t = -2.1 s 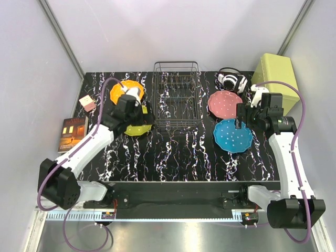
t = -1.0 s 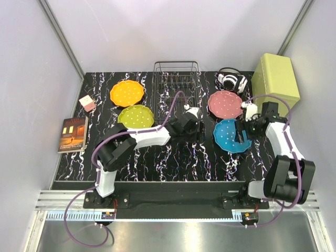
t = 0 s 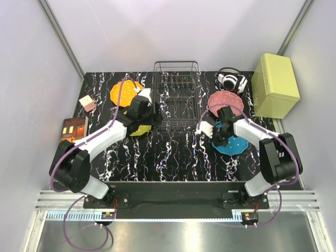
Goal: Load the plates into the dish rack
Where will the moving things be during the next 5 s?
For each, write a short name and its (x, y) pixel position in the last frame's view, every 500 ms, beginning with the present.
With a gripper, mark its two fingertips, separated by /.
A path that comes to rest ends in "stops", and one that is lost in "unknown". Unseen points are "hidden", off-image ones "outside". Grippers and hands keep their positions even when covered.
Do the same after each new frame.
blue polka-dot plate: (230, 138) (215, 152) (196, 159) (195, 160) (196, 160) (197, 161) (199, 167) (204, 158) (205, 155) (211, 150) (225, 120)
robot's left gripper: (149, 118)/(162, 119) (139, 125)/(153, 123) (130, 129)/(144, 125) (146, 151)/(157, 150) (167, 155)/(176, 156) (179, 159)/(181, 159) (185, 156)/(185, 156) (188, 149)/(188, 149) (190, 145)/(190, 145) (187, 144)/(192, 144) (167, 122)/(174, 126)
robot's right gripper: (215, 146)/(215, 146) (200, 162)/(200, 162) (181, 166)/(180, 157) (213, 133)/(221, 130) (215, 143)/(220, 146) (218, 154)/(223, 158) (218, 152)/(223, 154) (215, 152)/(220, 154) (214, 152)/(218, 153) (217, 150)/(218, 150) (238, 123)/(240, 121)

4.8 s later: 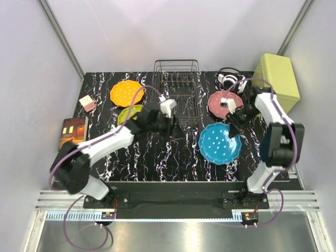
blue polka-dot plate: (220, 143) (233, 80) (213, 75) (198, 70) hidden (186, 70) (186, 74) (189, 77) stops
green polka-dot plate: (135, 120) (135, 120) (135, 120) (135, 120) (135, 120) (135, 120) (135, 120) (135, 120) (135, 120) (135, 121) (135, 134)
robot's left gripper: (178, 134)/(185, 136) (140, 97)/(150, 101) (125, 100)/(136, 101) (124, 107)/(135, 107) (124, 108)/(135, 108) (124, 108)/(135, 108) (124, 108)/(135, 108) (118, 108)/(133, 107) (125, 122)/(126, 122) (133, 130)/(133, 130) (138, 146)/(138, 146)
robot's right gripper: (229, 138)/(231, 136) (245, 77)/(248, 74) (206, 81)/(210, 81) (203, 66)/(207, 66) (196, 70)/(199, 69) (193, 72)/(196, 71) (189, 78)/(192, 78) (181, 78)/(196, 76) (175, 76)/(193, 66) (179, 114)/(192, 102) (182, 131)/(195, 122)

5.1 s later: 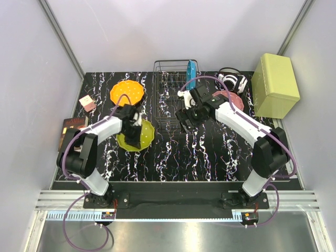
green polka-dot plate: (135, 135) (151, 166) (154, 167) (154, 167) (161, 165) (170, 162) (174, 161) (176, 161) (175, 160) (169, 143) (169, 130)
robot's left gripper: (141, 149)/(141, 149) (167, 162)/(170, 164) (132, 141)/(145, 139) (129, 165)/(136, 162) (143, 172)/(143, 171) (155, 166)/(156, 166) (158, 167)/(158, 167) (159, 168)/(160, 168) (160, 171)/(161, 170) (154, 149)/(158, 148) (142, 113)/(148, 117)
robot's right gripper: (182, 133)/(196, 124) (192, 132)/(206, 128) (187, 144)/(195, 144) (181, 153)/(191, 157) (179, 159)/(188, 163) (183, 160)/(190, 164) (188, 160)/(191, 162) (188, 160)/(191, 161) (186, 156)/(189, 157) (180, 136)/(182, 136) (181, 125)/(183, 125)

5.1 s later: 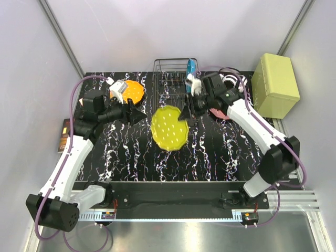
green polka-dot plate: (170, 128) (163, 63) (172, 66) (167, 61) (180, 58) (183, 64) (184, 65) (183, 68) (182, 72) (182, 77) (185, 77)
robot's left gripper: (139, 111)/(146, 115) (128, 109)/(136, 111) (125, 114)/(134, 114) (126, 115)/(135, 115) (125, 118)/(135, 117) (124, 118)/(134, 117) (124, 119)/(134, 118) (125, 119)/(134, 118) (125, 120)/(135, 119) (125, 120)/(135, 119) (113, 106)/(129, 106)
robot's right gripper: (179, 119)/(182, 119) (173, 56)/(177, 56) (178, 56)/(183, 56) (174, 44)/(178, 43) (184, 48)/(187, 47) (184, 54)/(187, 53) (187, 54)/(189, 52) (185, 57)/(187, 56) (183, 61)/(186, 60) (181, 66)/(185, 63) (180, 56)/(187, 51)

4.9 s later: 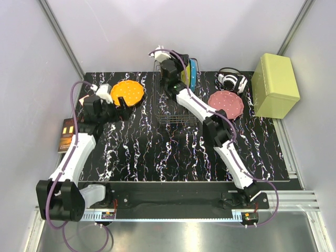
orange polka-dot plate: (127, 93) (127, 93) (127, 93) (128, 96) (140, 128) (150, 147) (153, 151) (154, 151) (156, 147) (166, 153) (171, 155)
robot's left gripper: (116, 112)/(132, 111) (127, 88)/(127, 88) (131, 99)/(131, 99) (133, 106)/(133, 106) (140, 142)/(140, 142) (163, 162)/(163, 162) (133, 135)/(148, 133) (130, 156)/(138, 151) (141, 155)/(141, 155) (151, 161)/(151, 161) (146, 157)/(154, 154)
robot's right gripper: (180, 59)/(187, 54) (176, 62)/(189, 53) (185, 110)/(199, 104) (182, 115)/(196, 110) (184, 126)/(197, 122) (186, 136)/(199, 133) (187, 136)/(199, 135) (177, 147)/(185, 151) (174, 151)/(183, 155) (172, 150)/(178, 154) (178, 153)/(180, 153)

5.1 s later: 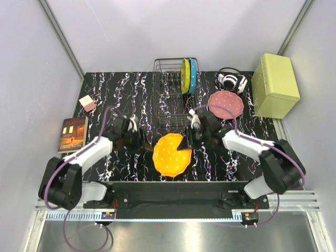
orange polka-dot plate: (172, 155) (161, 89) (163, 72) hidden (177, 57) (176, 61) (175, 69) (175, 74) (178, 76) stops
robot's left gripper: (142, 152)/(152, 149) (107, 108)/(125, 107) (107, 116)/(124, 112) (107, 121)/(124, 117) (107, 121)/(124, 118) (107, 122)/(124, 119) (107, 122)/(124, 119) (107, 122)/(124, 119) (107, 122)/(124, 119) (105, 122)/(123, 118) (113, 122)/(119, 121)
robot's right gripper: (178, 150)/(181, 150) (170, 88)/(173, 86) (168, 68)/(172, 67) (176, 51)/(180, 50) (178, 53)/(183, 52) (179, 59)/(183, 58) (176, 67)/(180, 65) (175, 72)/(179, 70) (175, 69)/(182, 67) (168, 67)/(182, 61) (233, 61)/(233, 61)

